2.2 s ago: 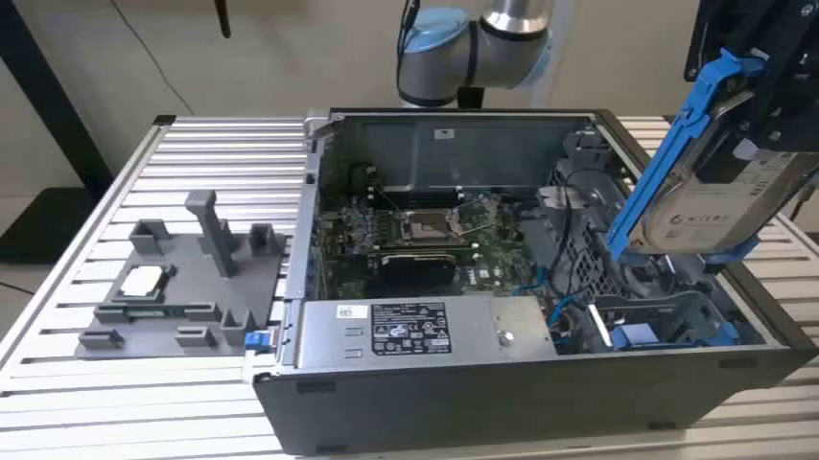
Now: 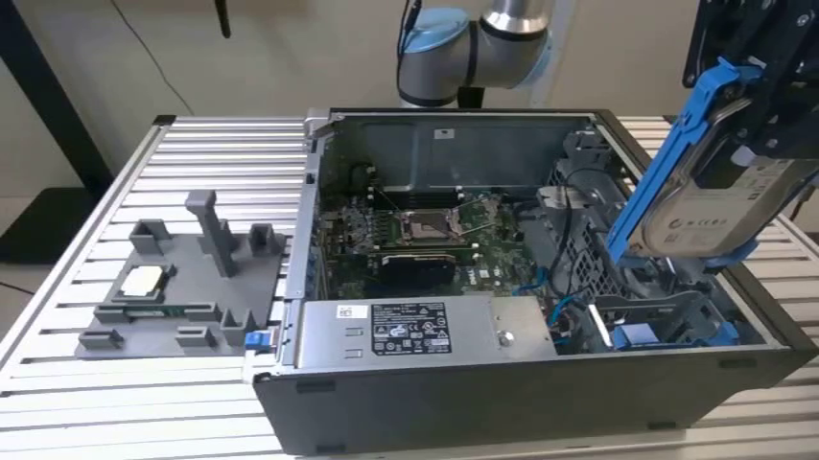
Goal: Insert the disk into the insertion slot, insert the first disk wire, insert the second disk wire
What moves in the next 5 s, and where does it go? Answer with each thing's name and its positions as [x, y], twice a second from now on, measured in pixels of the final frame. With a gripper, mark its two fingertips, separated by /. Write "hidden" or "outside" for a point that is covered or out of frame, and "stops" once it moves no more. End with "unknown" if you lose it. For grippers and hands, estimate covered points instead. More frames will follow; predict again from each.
hard disk in blue caddy: [729, 174] [729, 176] [729, 178] [728, 180] [727, 181] [727, 181] [726, 183] [725, 185] [724, 187] stops
gripper: [690, 163]/[710, 183] [689, 164]/[709, 185] [688, 166]/[708, 186] [688, 167]/[707, 187] [687, 168]/[706, 189] [686, 170]/[705, 190] [685, 171]/[704, 191] [685, 172]/[704, 193] stops

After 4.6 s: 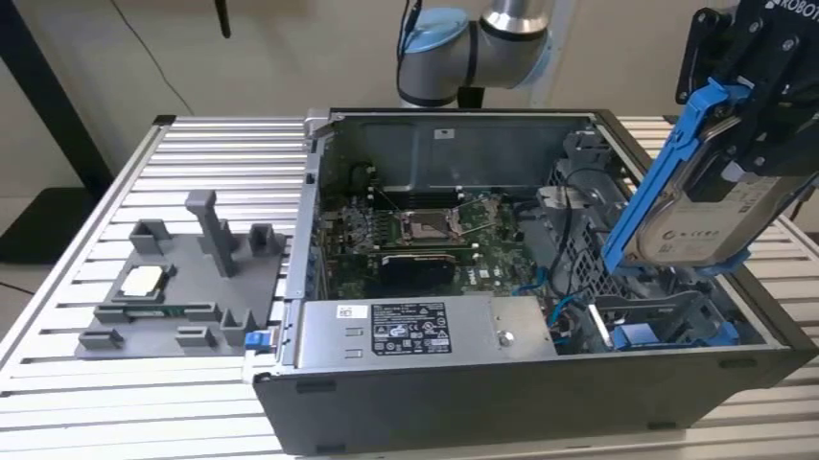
hard disk in blue caddy: [723, 189] [721, 191] [719, 195] [716, 199] [717, 204] [720, 210] [720, 213] [720, 216] stops
gripper: [683, 176]/[702, 196] [682, 177]/[701, 198] [681, 180]/[699, 200] [679, 184]/[697, 204] [680, 190]/[698, 211] [682, 197]/[700, 217] [683, 201]/[701, 221] stops

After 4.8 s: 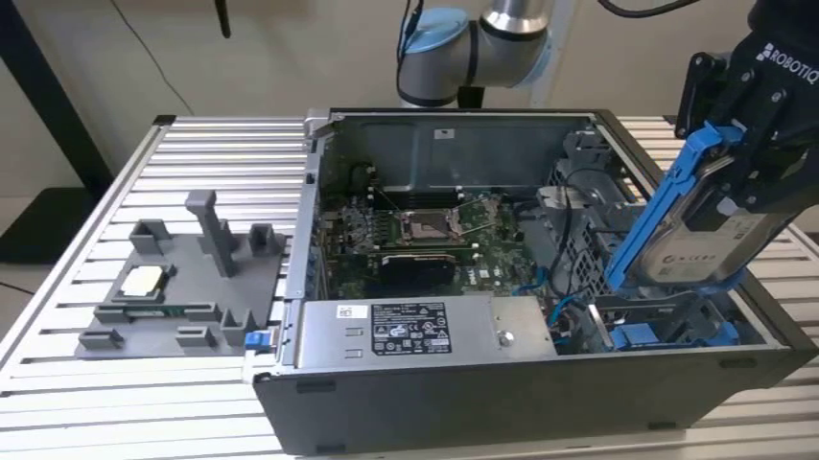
hard disk in blue caddy: [719, 218] [718, 226] [715, 232] [711, 238] [707, 243] [704, 247] [701, 250] [699, 253] stops
gripper: [682, 204]/[700, 225] [680, 211]/[698, 231] [679, 218]/[696, 239] [675, 225]/[692, 246] [672, 231]/[688, 251] [669, 234]/[686, 255] [667, 238]/[683, 259] stops

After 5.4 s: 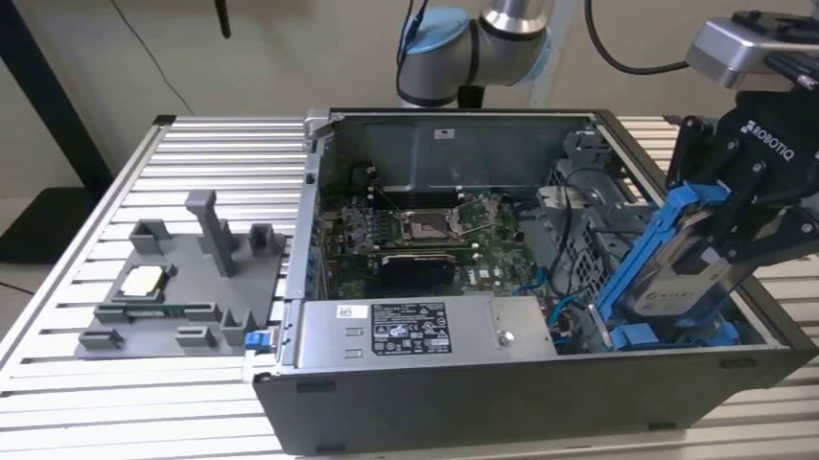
hard disk in blue caddy: [703, 259] [661, 315] [636, 348] stops
gripper: [670, 247]/[686, 268] [667, 254]/[682, 275] [666, 248]/[687, 275] [667, 242]/[688, 270] [664, 241]/[685, 269] [658, 240]/[678, 267] [654, 237]/[673, 264] [654, 234]/[673, 261] [650, 229]/[669, 255] [648, 225]/[667, 251] [647, 224]/[665, 249]

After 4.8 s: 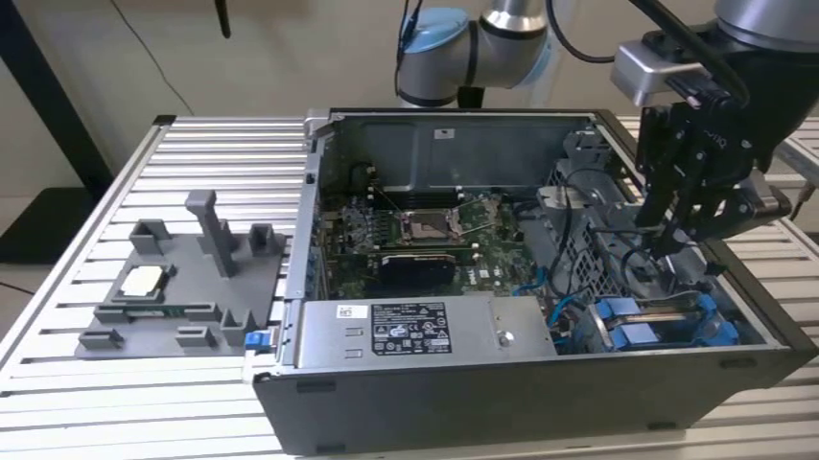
gripper: [647, 224]/[666, 249] [646, 225]/[665, 250] [646, 229]/[659, 246] [646, 230]/[658, 246] [649, 234]/[655, 242] [649, 234]/[655, 242] [651, 235]/[656, 242] [655, 236]/[660, 244] [659, 239]/[665, 246] stops

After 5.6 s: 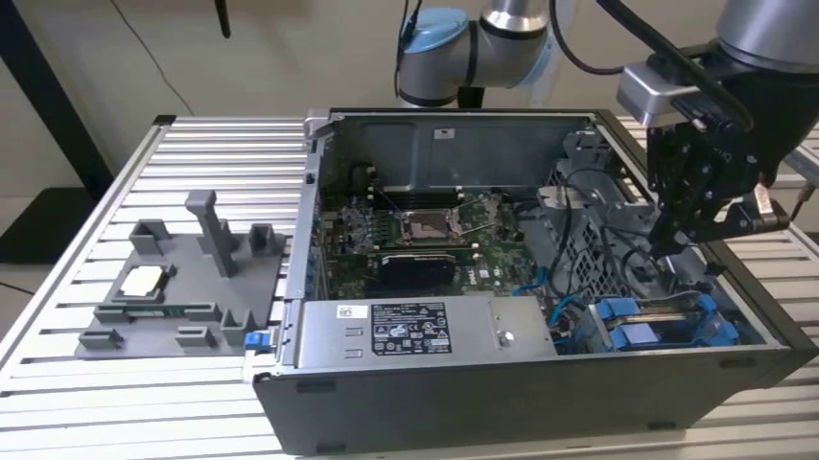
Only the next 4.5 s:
gripper: [662, 242]/[667, 249] [662, 243]/[668, 251] [662, 245]/[668, 253] [662, 247]/[668, 255] [662, 250]/[668, 257] [661, 252]/[667, 260] [660, 255]/[666, 262] stops

